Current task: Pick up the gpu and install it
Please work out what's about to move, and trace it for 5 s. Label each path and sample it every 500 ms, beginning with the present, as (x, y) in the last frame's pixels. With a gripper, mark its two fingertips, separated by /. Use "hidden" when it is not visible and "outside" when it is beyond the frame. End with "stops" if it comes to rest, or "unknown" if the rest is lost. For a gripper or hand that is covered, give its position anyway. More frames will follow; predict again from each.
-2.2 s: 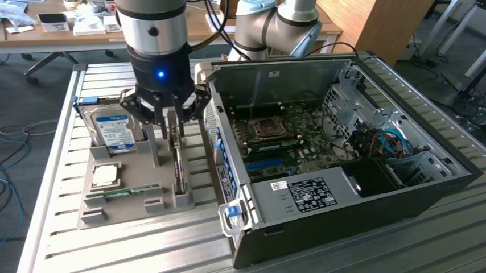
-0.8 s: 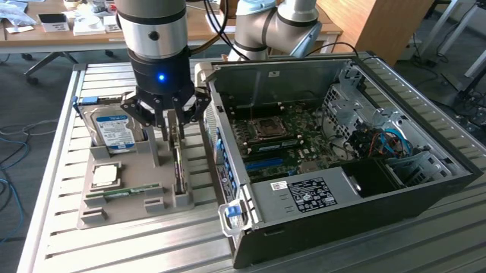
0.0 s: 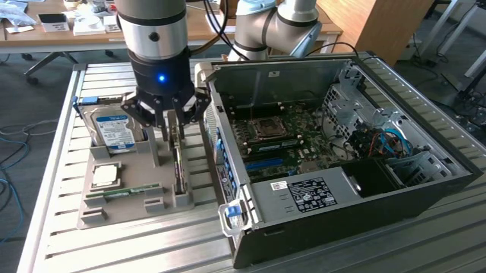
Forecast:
gripper: (182, 137)/(167, 139) (182, 138)/(167, 140) (182, 139)/(168, 141) (182, 139)/(168, 141) (182, 140)/(168, 141) (183, 142)/(168, 143) (183, 143)/(168, 145) stops

